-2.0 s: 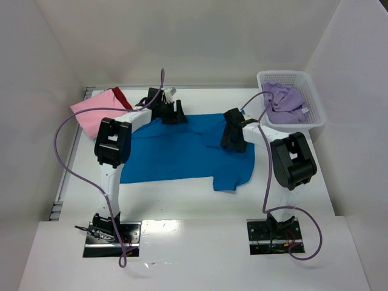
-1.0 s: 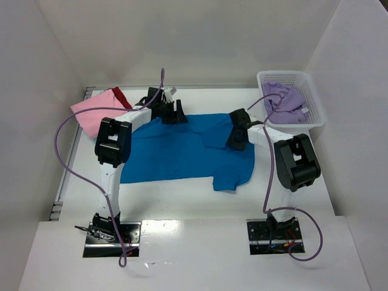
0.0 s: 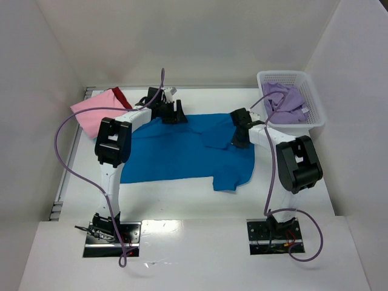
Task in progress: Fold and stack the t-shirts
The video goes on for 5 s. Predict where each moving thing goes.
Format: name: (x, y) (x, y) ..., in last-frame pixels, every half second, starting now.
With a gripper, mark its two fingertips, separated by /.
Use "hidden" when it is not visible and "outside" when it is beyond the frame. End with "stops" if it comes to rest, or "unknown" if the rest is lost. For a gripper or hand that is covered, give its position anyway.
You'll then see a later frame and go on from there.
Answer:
robot's left gripper: (176, 123)/(187, 121) (176, 122)/(187, 121) (174, 122)/(185, 121) (145, 110)/(159, 108) (143, 116)/(158, 113) (144, 118)/(158, 115) (144, 118)/(159, 115) (142, 117)/(157, 114) (138, 118)/(153, 114) (134, 111)/(149, 107) (134, 121)/(146, 118)
robot's right gripper: (238, 146)/(238, 146) (242, 150)/(244, 150) (226, 110)/(243, 117) (228, 118)/(230, 118) (236, 116)/(238, 117) (242, 121)/(242, 121) (251, 125)/(251, 125) (242, 117)/(249, 119) (233, 122)/(241, 124) (232, 123)/(240, 125) (231, 125)/(239, 127)

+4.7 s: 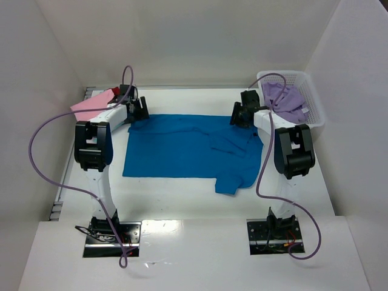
robot's left gripper: (134, 121)/(148, 118) (133, 118)/(139, 116) (129, 118)/(139, 115) (131, 121)/(140, 118) (134, 123)/(137, 122) (132, 120)/(135, 120) (129, 117)/(136, 115) (132, 115)/(136, 114) (133, 115)/(133, 115) (132, 114)/(132, 114) (130, 111)/(132, 111)

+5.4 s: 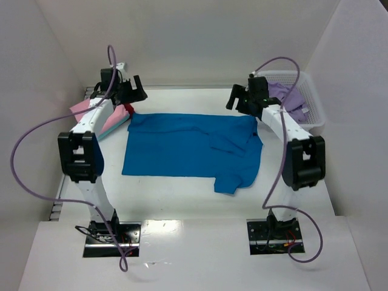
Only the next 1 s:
robot's left gripper: (130, 100)/(146, 96) (127, 127)/(144, 122) (129, 146)/(145, 138)
robot's right gripper: (228, 106)/(244, 111) (237, 131)/(255, 139) (239, 149)/(257, 158)

